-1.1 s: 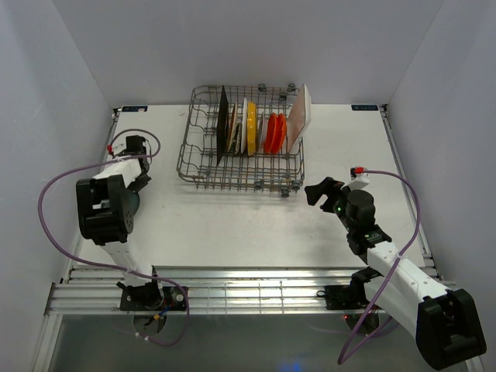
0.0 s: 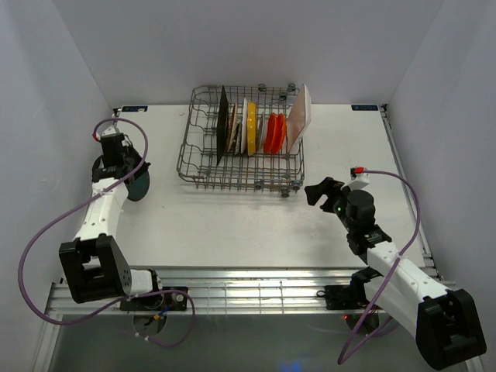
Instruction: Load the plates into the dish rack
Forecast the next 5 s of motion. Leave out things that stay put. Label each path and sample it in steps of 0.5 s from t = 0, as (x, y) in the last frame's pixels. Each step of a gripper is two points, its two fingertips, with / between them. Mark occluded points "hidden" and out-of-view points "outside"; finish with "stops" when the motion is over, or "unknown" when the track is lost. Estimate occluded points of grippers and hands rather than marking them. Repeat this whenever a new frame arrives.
small dark teal plate: (135, 183) (137, 176) (143, 168) (154, 153) (166, 133) (187, 118) (195, 116) (199, 118) (204, 120) (205, 128) (206, 133)
robot's left gripper: (145, 166)/(145, 166) (145, 160)/(145, 160) (149, 155)/(149, 155) (155, 140)/(155, 140) (166, 122)/(166, 122) (187, 105)/(187, 105) (197, 103)/(197, 103) (202, 107)/(202, 107) (203, 111)/(203, 111) (205, 119)/(205, 119) (206, 123)/(206, 123)

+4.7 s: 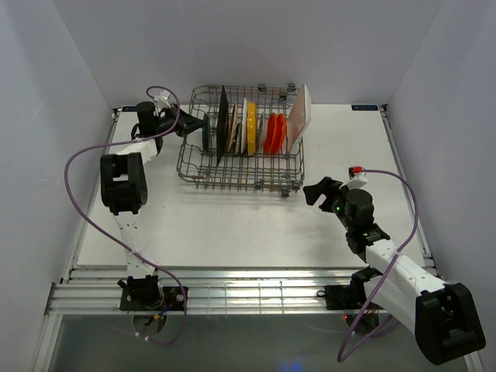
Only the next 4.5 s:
robot's left gripper: (206, 123)/(206, 123) (206, 123)/(206, 123) (205, 127)/(207, 123) (203, 129)/(207, 123) (193, 132)/(198, 121) (186, 124)/(193, 113) (176, 128)/(186, 114) (167, 157)/(181, 145) (163, 181)/(180, 171) (158, 187)/(177, 179)
robot's right gripper: (305, 187)/(324, 191) (305, 187)/(324, 191) (305, 187)/(324, 191) (305, 187)/(324, 191) (305, 187)/(324, 191) (308, 183)/(328, 186) (308, 184)/(328, 186) (309, 183)/(329, 185) (313, 185)/(333, 185) (315, 198)/(335, 195)

